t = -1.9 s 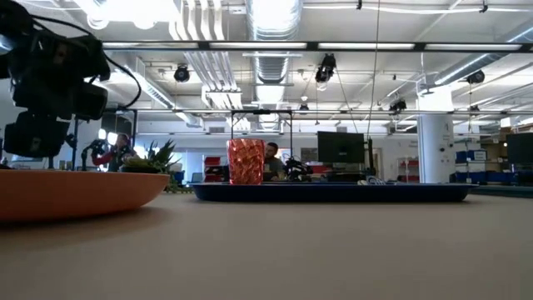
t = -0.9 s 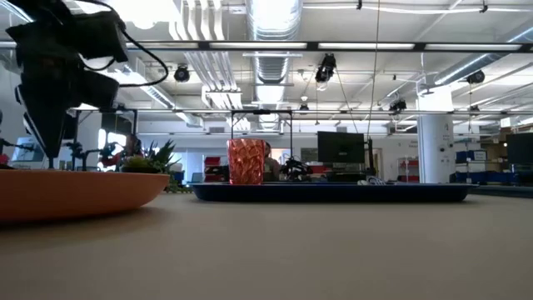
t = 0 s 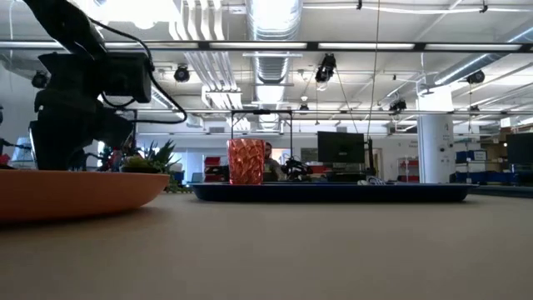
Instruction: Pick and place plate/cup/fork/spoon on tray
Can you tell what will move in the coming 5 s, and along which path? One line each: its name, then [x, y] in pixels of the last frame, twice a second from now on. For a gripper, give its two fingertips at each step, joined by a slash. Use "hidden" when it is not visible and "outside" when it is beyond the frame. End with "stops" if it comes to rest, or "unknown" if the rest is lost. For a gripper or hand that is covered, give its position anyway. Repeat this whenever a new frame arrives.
orange plate: [68, 194] [112, 168] [268, 58] [327, 55] [305, 59] [235, 48] [220, 28] [213, 28] stops
left gripper: [57, 192]/[52, 188] [96, 168]/[92, 165] [219, 74]/[215, 69] [267, 74]/[264, 69] [251, 71]/[248, 66] [195, 51]/[192, 46] [181, 35]/[179, 30] [177, 35]/[174, 30] stops
right gripper: outside outside outside outside outside outside [393, 100]/[391, 98] [379, 129]/[376, 127] [388, 159]/[384, 155] [388, 181]/[384, 177] [388, 186]/[384, 182]

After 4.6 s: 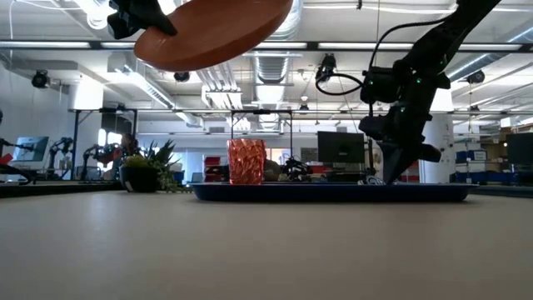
dark blue tray: [332, 192] [332, 192] [332, 192] [332, 192] [330, 192] [328, 192] [328, 192] [328, 192] [326, 192] [323, 192] [320, 192]
right gripper: [388, 186]/[384, 182] [388, 186]/[385, 182] [389, 187]/[386, 183] [391, 188]/[387, 185] [393, 190]/[388, 187] [395, 192]/[389, 190] [391, 186]/[386, 183] [376, 173]/[373, 171] [371, 177]/[368, 174] [368, 184]/[364, 181] [365, 191]/[360, 187]

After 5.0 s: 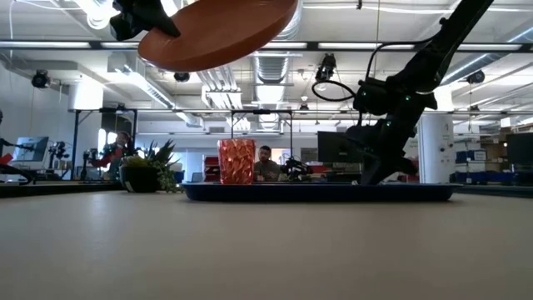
orange plate: [218, 27] [218, 27] [218, 27] [218, 27] [220, 32] [236, 67] [281, 105] [317, 137] [317, 145] [317, 149] [315, 157]
left gripper: [180, 36]/[177, 31] [180, 36]/[177, 31] [180, 36]/[177, 31] [180, 36]/[177, 31] [181, 40]/[179, 35] [196, 64]/[194, 59] [239, 94]/[237, 88] [275, 119]/[273, 114] [278, 129]/[276, 124] [279, 135]/[277, 130] [280, 134]/[278, 130]
right gripper: [365, 191]/[360, 187] [364, 190]/[360, 187] [364, 189]/[360, 186] [364, 188]/[361, 186] [364, 183]/[361, 180] [355, 148]/[353, 145] [360, 85]/[358, 82] [364, 37]/[361, 33] [358, 46]/[356, 42] stops

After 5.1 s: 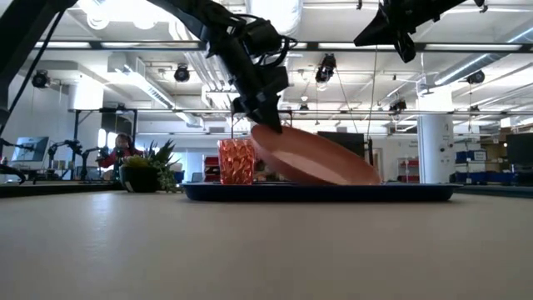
orange plate: [314, 158] [310, 179] stops
dark blue tray: [320, 192] [320, 192] [320, 192] [320, 192] [320, 192] [320, 192] [320, 192] [320, 192] [320, 192] [315, 193] [309, 195]
shiny copper cup: [236, 163] [236, 163] [236, 163] [236, 163] [236, 163] [236, 163] [236, 163] [236, 163] [236, 163] [228, 162] [211, 159]
left gripper: [281, 133]/[278, 129] [278, 115]/[275, 112] [231, 76]/[227, 74] [189, 86]/[185, 83] [158, 119]/[155, 116] outside outside outside outside outside outside
right gripper: [356, 46]/[353, 42] [360, 52]/[357, 49] [405, 111]/[401, 109] [423, 134]/[419, 131] [425, 136]/[421, 133] [433, 152]/[425, 150] [440, 168]/[429, 167] [440, 178]/[430, 177] [439, 188]/[430, 186] [435, 193]/[429, 191] [435, 193]/[431, 192]

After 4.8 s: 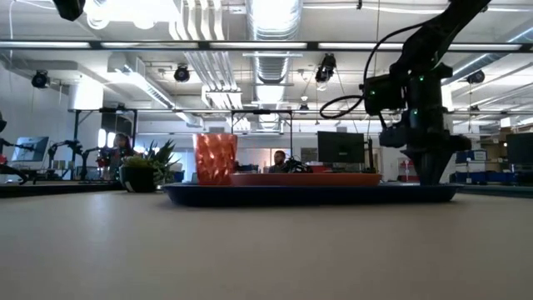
orange plate: [306, 180] [311, 180] [299, 180] [284, 180] [284, 180] [284, 180] [284, 180] [286, 180] [294, 180] [296, 180] [298, 180]
dark blue tray: [309, 194] [310, 197] [291, 199] [268, 201] [268, 201] [268, 201] [268, 201] [271, 201] [283, 203] [287, 204] [288, 205]
shiny copper cup: [215, 160] [206, 157] [184, 154] [164, 152] [164, 152] [164, 152] [164, 152] [165, 152] [171, 152] [174, 152] [176, 152]
right gripper: [431, 193]/[426, 191] [442, 194]/[437, 193] [440, 190]/[434, 188] [420, 180]/[412, 178] [355, 135]/[351, 133] [271, 146]/[267, 142] [285, 168]/[281, 165] [299, 186]/[295, 185] [317, 190]/[312, 188] [328, 185]/[323, 183] [328, 191]/[323, 190]

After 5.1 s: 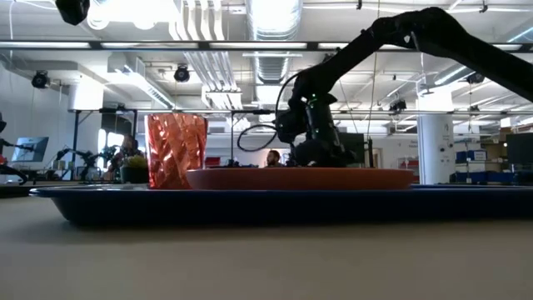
left gripper: outside outside [131, 3]/[127, 2] [126, 10]/[122, 8] [100, 42]/[96, 39] [74, 74]/[70, 70] [73, 63]/[69, 59] [77, 41]/[74, 38] outside outside outside
right gripper: [328, 193]/[323, 191] [347, 178]/[342, 177] [353, 110]/[349, 107] [353, 42]/[349, 38] [405, 79]/[401, 76] [458, 117]/[453, 114] [458, 80]/[454, 77] [445, 24]/[442, 22] outside outside outside

